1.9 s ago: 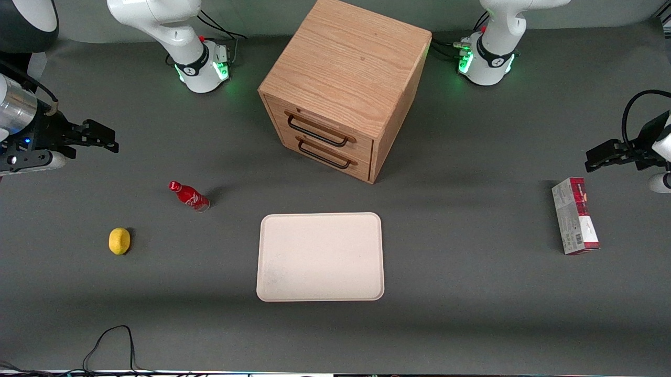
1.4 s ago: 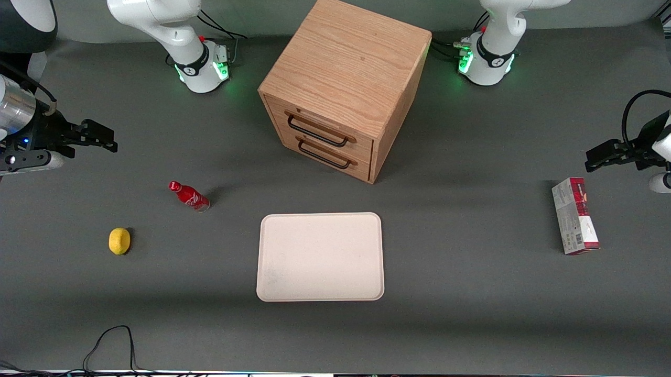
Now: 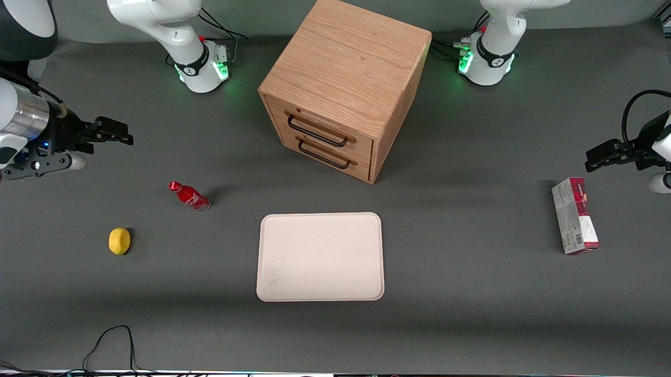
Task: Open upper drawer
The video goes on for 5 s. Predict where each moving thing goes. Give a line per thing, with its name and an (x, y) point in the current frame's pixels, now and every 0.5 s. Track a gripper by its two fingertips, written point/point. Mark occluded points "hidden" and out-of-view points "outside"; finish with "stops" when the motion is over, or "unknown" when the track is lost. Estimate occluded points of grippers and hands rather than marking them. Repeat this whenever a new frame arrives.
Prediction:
gripper: (95, 149)/(131, 141) (163, 152)/(199, 135) (238, 135)/(268, 111) (252, 143)/(281, 118) (278, 148)/(300, 119) (284, 153)/(303, 123) (289, 156)/(306, 127) (290, 158)/(307, 129) (296, 160)/(311, 130) (300, 159)/(315, 129) (302, 162)/(315, 132)

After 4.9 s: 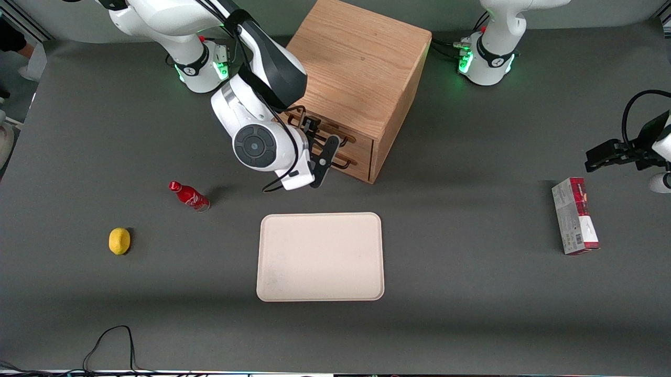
wooden upper drawer with black handle: (339, 92) (339, 92) (339, 92) (338, 93) (336, 97) (333, 103) (331, 107) (328, 111) (324, 118) (322, 122) (320, 126)
gripper: (302, 161)/(315, 131) (305, 163)/(318, 133) (307, 163)/(317, 132) (306, 165)/(317, 135) (301, 171)/(312, 140) (296, 178)/(307, 148) (294, 182)/(306, 151) (293, 187)/(305, 156) (288, 195)/(301, 164) (282, 201)/(296, 171) (282, 202)/(296, 172)

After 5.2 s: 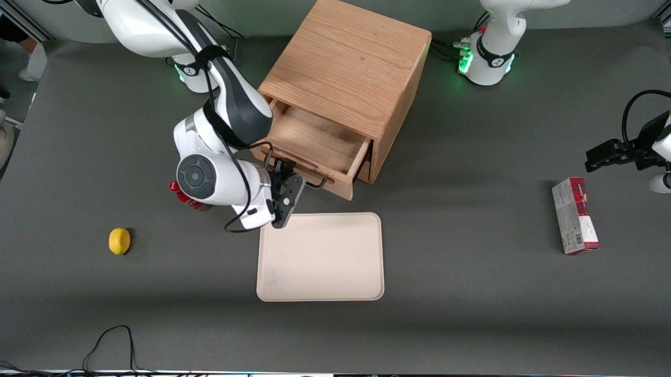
wooden upper drawer with black handle: (319, 128) (316, 132) (314, 136) (311, 141) (308, 146) (306, 151) (306, 151) (306, 152) (305, 153) (303, 158) (297, 167)
gripper: (280, 206)/(294, 176) (276, 213)/(290, 183) (271, 218)/(286, 188) (267, 223)/(281, 192) (261, 228)/(276, 197) (257, 233)/(273, 203) (257, 235)/(273, 204) (259, 236)/(274, 205) (260, 237)/(276, 206) (255, 242)/(272, 212) (245, 251)/(263, 221)

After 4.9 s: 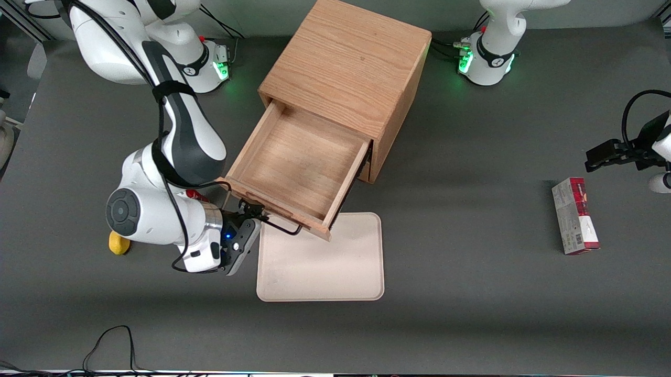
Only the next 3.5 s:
gripper: (248, 249)/(265, 219) (240, 256)/(259, 226) (235, 260)/(255, 230) (203, 252)/(225, 221) (147, 209)/(174, 181) (122, 163)/(154, 151) (101, 156)/(135, 151) (79, 159)/(117, 153)

